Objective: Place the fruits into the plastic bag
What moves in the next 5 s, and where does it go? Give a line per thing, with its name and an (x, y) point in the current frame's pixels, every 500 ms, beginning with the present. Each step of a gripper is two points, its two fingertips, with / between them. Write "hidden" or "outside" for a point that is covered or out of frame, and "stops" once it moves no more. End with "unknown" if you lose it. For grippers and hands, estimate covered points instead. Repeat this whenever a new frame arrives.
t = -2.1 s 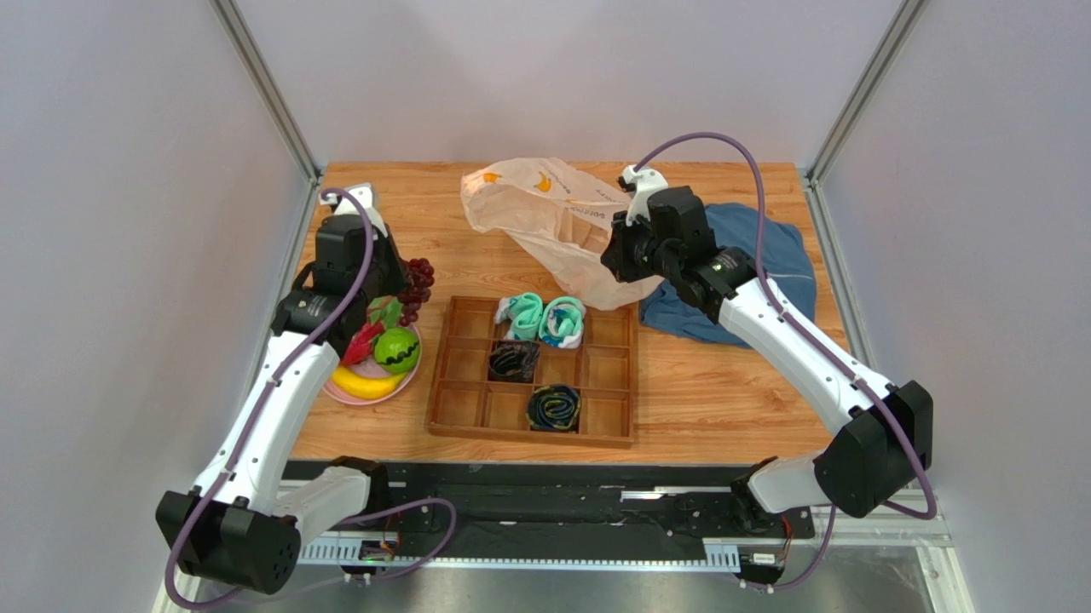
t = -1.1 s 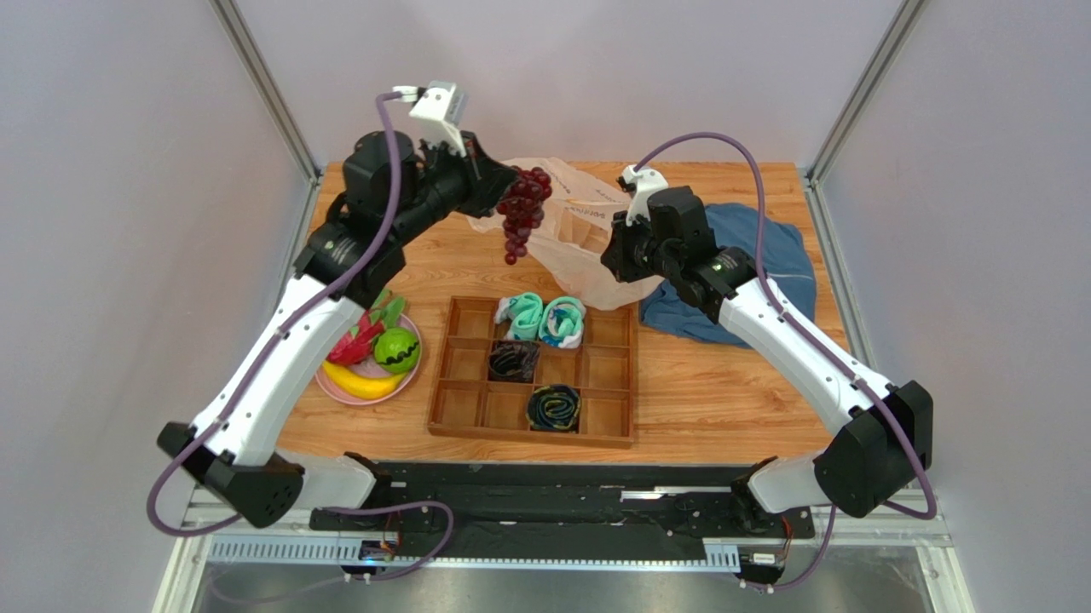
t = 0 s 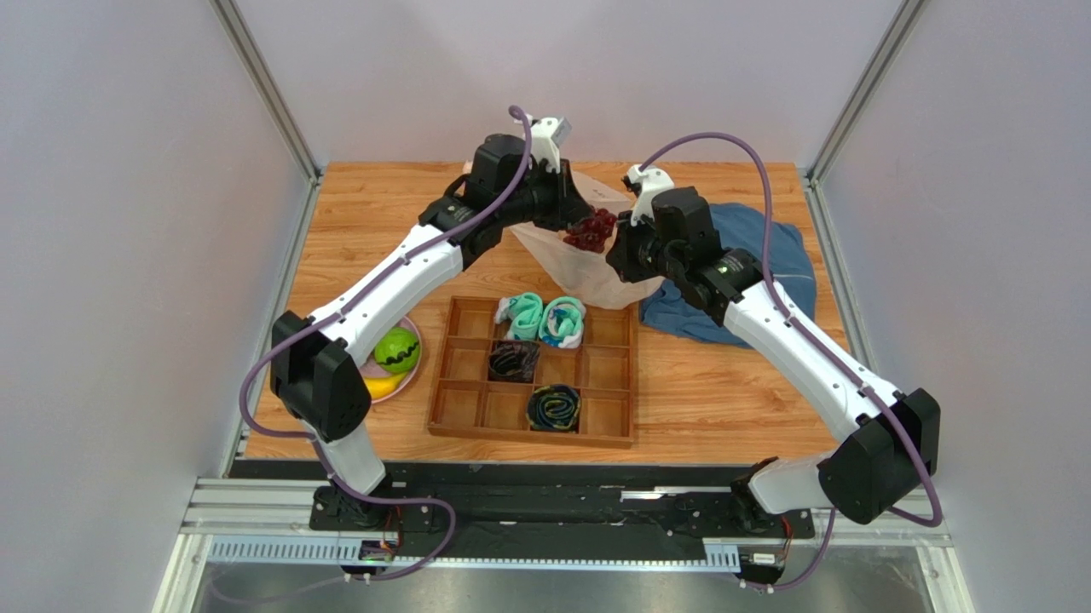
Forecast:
small green watermelon: (397, 351) (397, 351) (397, 351) (397, 351) (397, 351) (397, 351) (397, 351) (397, 351) (397, 351) (397, 351) (396, 315)
robot's left gripper: (592, 211)/(592, 211) (604, 217)/(604, 217) (594, 219)/(621, 224) (588, 217)/(616, 222) (481, 224)/(518, 225) (375, 324)/(421, 307) (371, 335)/(416, 318) (372, 344)/(417, 327) (377, 364)/(419, 346) (379, 364)/(419, 347) (387, 345)/(427, 327)

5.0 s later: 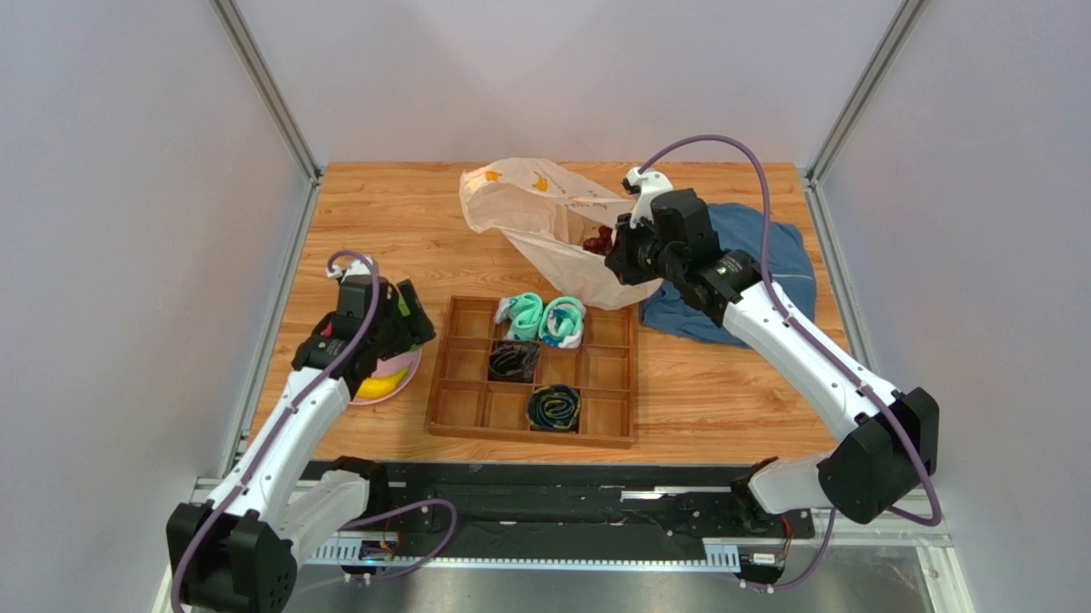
small green watermelon: (395, 313) (520, 210) (583, 203) (592, 224) (592, 232) hidden hidden hidden hidden hidden hidden
robot's left gripper: (389, 342)/(429, 325) (504, 218)/(545, 222) (578, 215)/(617, 223) (581, 238)/(618, 246) (579, 247)/(616, 255) (576, 246)/(616, 254) (552, 219)/(597, 227) (404, 244)/(454, 241) (365, 276)/(411, 288) (368, 283)/(410, 299) (365, 296)/(404, 309)

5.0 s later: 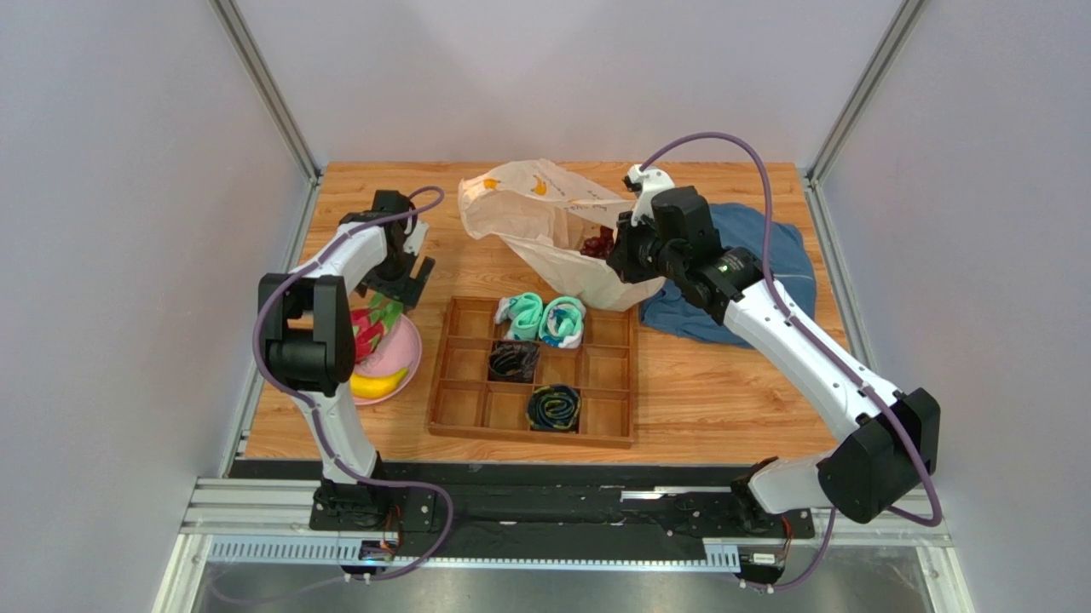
red dragon fruit: (361, 332) (363, 332) (362, 334) (357, 324) (354, 299) (365, 270) (445, 227) (573, 209) (586, 225) (597, 240) (617, 249)
robot's left gripper: (365, 296)/(404, 310) (378, 304)/(400, 311) (384, 306)/(388, 308) (372, 285)/(376, 286) (356, 251)/(360, 252) (351, 231)/(354, 231) (422, 166)/(424, 166) (571, 162)/(573, 162) (589, 185)/(591, 185) (609, 199)/(611, 200) (605, 209)/(627, 214)

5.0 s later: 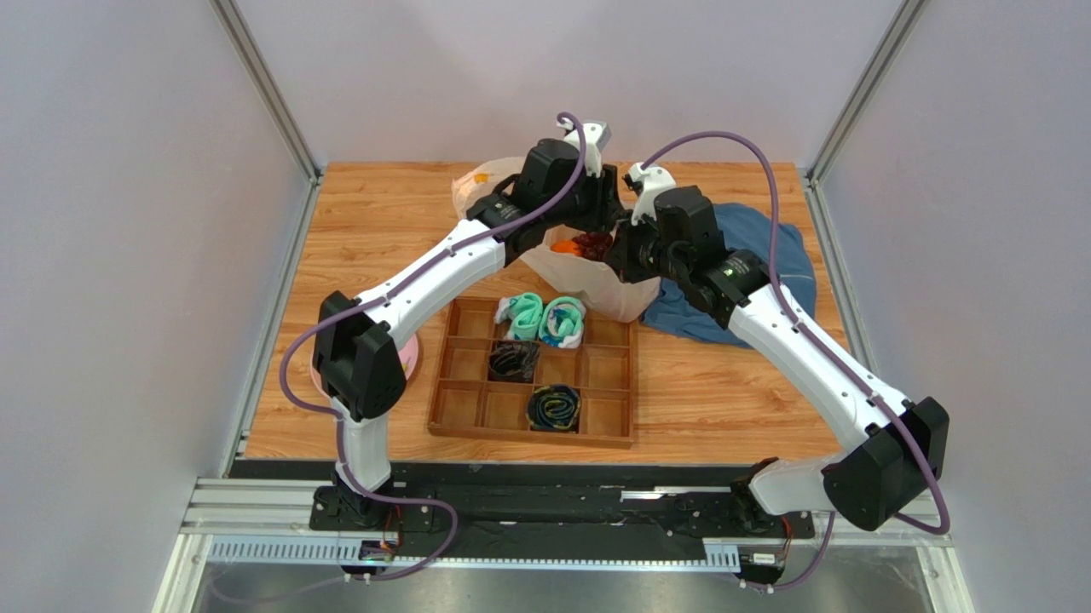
yellow banana: hidden hidden (363, 381) (363, 381) (363, 381) (363, 381) (366, 377) (373, 352) (408, 283) (507, 212) (569, 222)
robot's left gripper: (605, 209)/(627, 214) (603, 208)/(628, 214) (570, 165)/(606, 174) (388, 269)/(434, 257) (339, 395)/(371, 357) (350, 393)/(372, 354) (352, 391)/(368, 362) (359, 376)/(366, 364) (382, 286)/(391, 276) (504, 204)/(515, 199) (557, 228)/(567, 220)

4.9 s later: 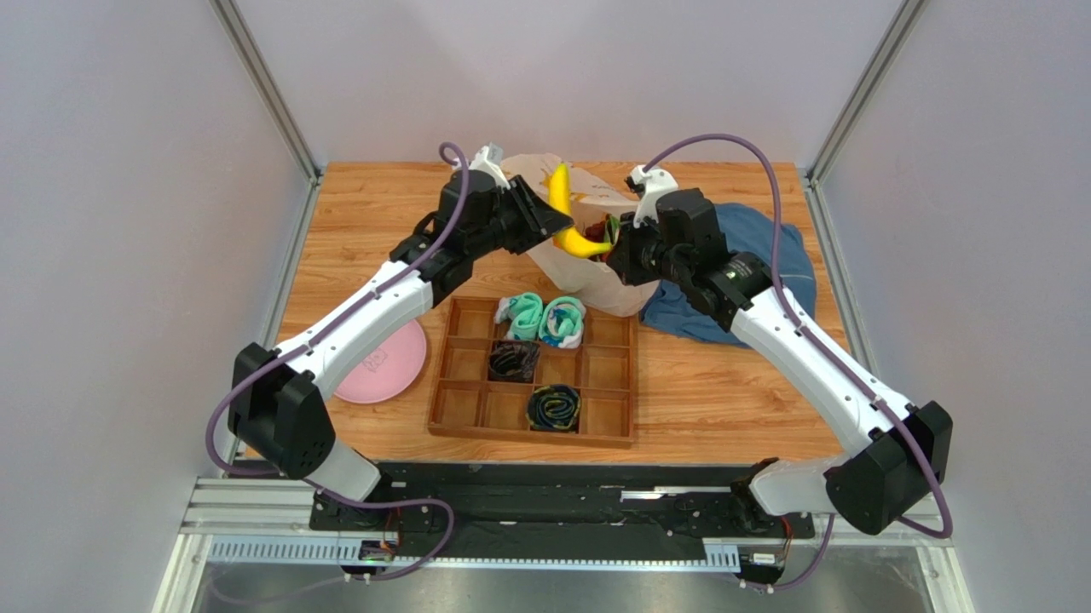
translucent plastic bag: (568, 230) (568, 228) (570, 226) (574, 225) (577, 226) (578, 226) (575, 225) (576, 223) (578, 220) (578, 221) (562, 201)
small orange fruit: (564, 242) hidden hidden hidden (568, 240) (568, 240) (568, 240) hidden hidden hidden (503, 226)
robot's left gripper: (559, 226)/(569, 219) (552, 238)/(561, 229) (559, 244)/(567, 233) (570, 232)/(591, 209) (558, 226)/(591, 210) (497, 179)/(535, 180) (442, 188)/(482, 188) (471, 182)/(503, 180) (485, 171)/(511, 169) (500, 170)/(505, 169) (482, 102)/(482, 102)
robot's right gripper: (608, 260)/(609, 259) (610, 259)/(611, 258) (611, 259)/(612, 259) (611, 259)/(612, 259) (611, 259)/(612, 259) (611, 259)/(612, 259) (611, 261)/(613, 260) (609, 259)/(610, 258) (606, 259)/(608, 258) (609, 257)/(610, 257) (627, 145)/(628, 145)

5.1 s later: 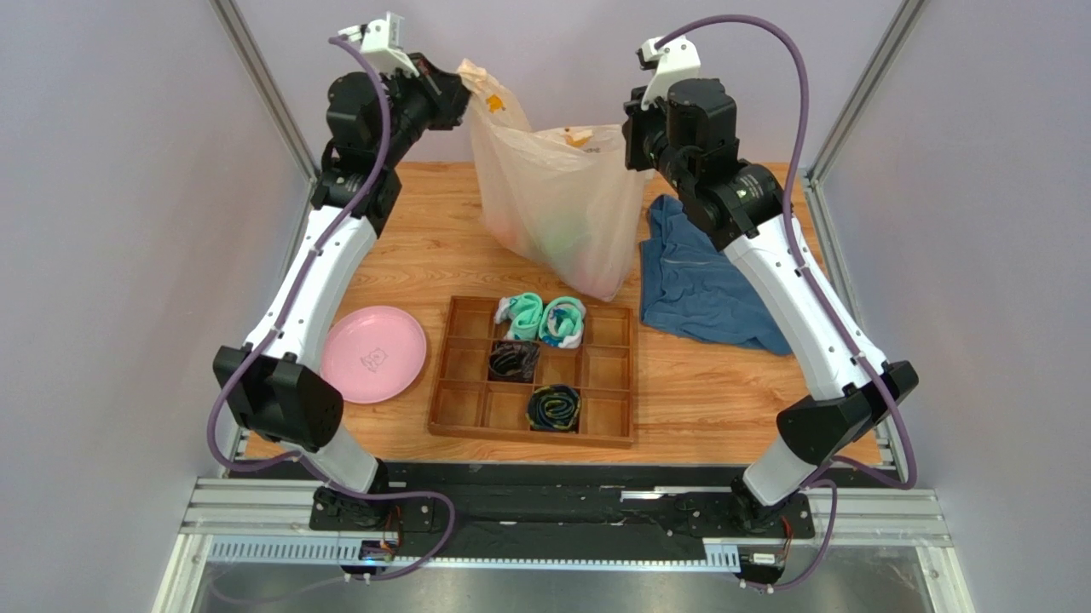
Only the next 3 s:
small green watermelon: (556, 240) (500, 279) (509, 256) (526, 259) (527, 269) hidden hidden
translucent plastic bag: (557, 194) (505, 228) (516, 210) (525, 218) stops
small orange fruit: (503, 226) (434, 280) hidden hidden hidden hidden hidden
robot's left gripper: (472, 78)/(472, 78) (443, 153)/(443, 153) (432, 112)/(432, 112) (446, 141)/(448, 141) (412, 138)/(453, 135) (358, 210)/(406, 197) (321, 268)/(372, 251)
robot's right gripper: (627, 128)/(628, 128) (588, 158)/(588, 158) (596, 114)/(596, 113) (603, 138)/(605, 138) (579, 149)/(629, 133) (643, 185)/(699, 182) (696, 253)/(752, 262)

